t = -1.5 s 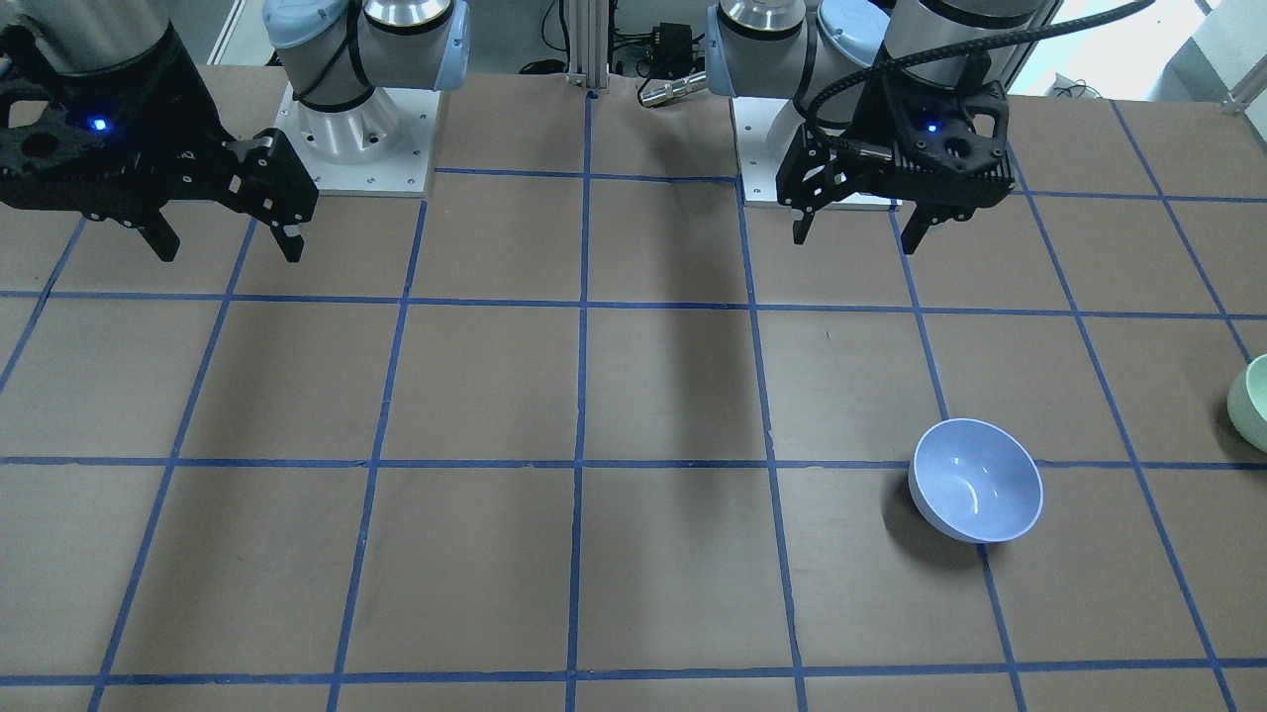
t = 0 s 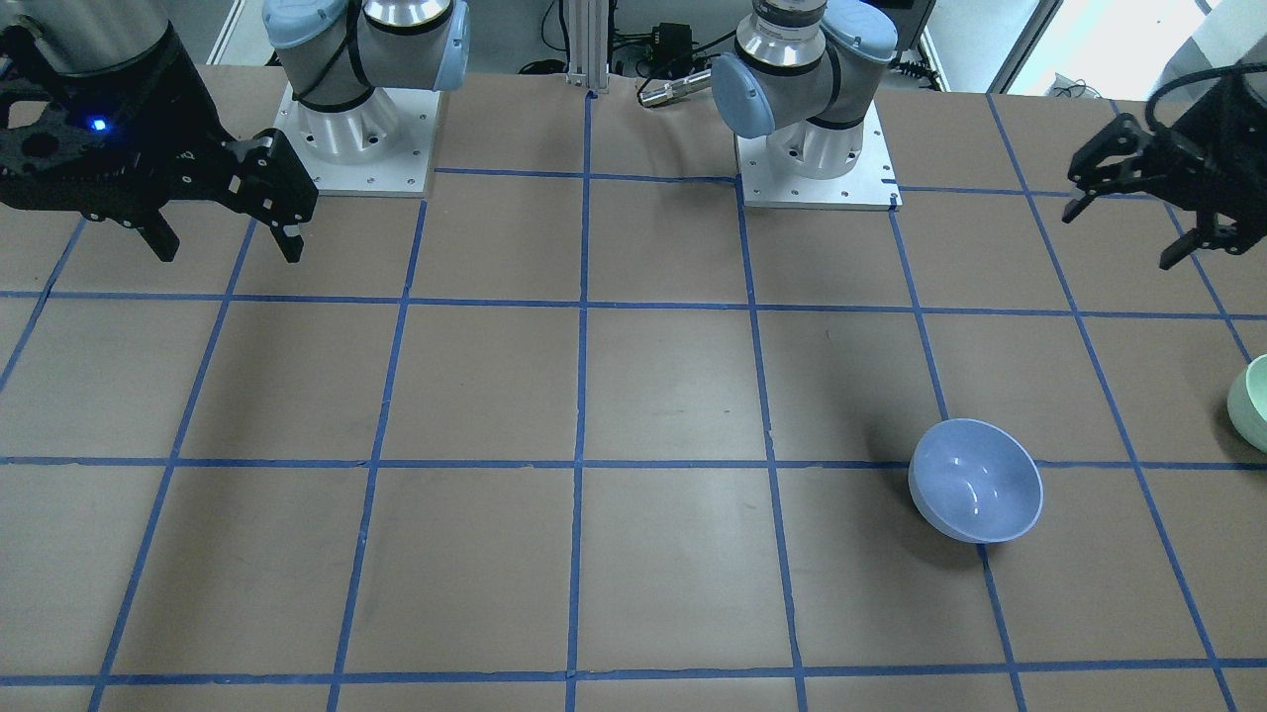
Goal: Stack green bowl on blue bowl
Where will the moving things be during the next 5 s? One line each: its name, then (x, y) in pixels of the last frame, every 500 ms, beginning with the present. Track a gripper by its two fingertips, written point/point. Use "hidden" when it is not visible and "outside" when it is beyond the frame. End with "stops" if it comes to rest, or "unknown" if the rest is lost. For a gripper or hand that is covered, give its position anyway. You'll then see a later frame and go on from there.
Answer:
green bowl: (1259, 405) (1259, 405) (1259, 405) (1259, 405) (1259, 405) (1259, 405) (1261, 403) (1264, 397) (1227, 417) (1179, 443) (1128, 464)
robot's left gripper: (1156, 263)/(1069, 220) (1265, 318)/(1200, 261) outside/(1261, 302) outside outside/(1246, 341) (1261, 391)/(1242, 356) (1255, 376)/(1251, 371) outside outside (1232, 391)/(1230, 387) (1068, 416)/(1067, 413)

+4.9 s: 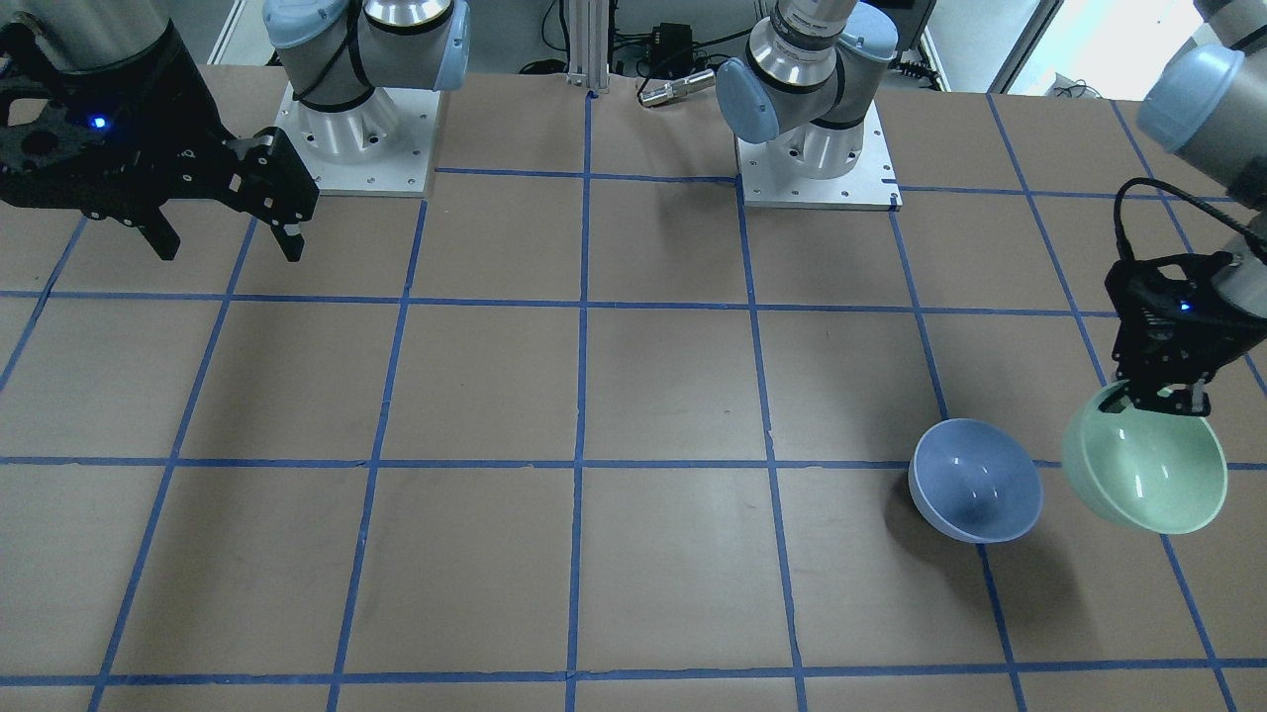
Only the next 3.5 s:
green bowl: (1144, 463) (1085, 467) (1026, 471) (980, 475) stops
robot's left gripper: (1105, 409)/(1103, 405) (1007, 428)/(1006, 424) (984, 430)/(983, 427) (998, 446)/(982, 408) (1069, 392)/(1028, 328) (1092, 313)/(1023, 248) (1030, 287)/(937, 241) (926, 271)/(830, 249)

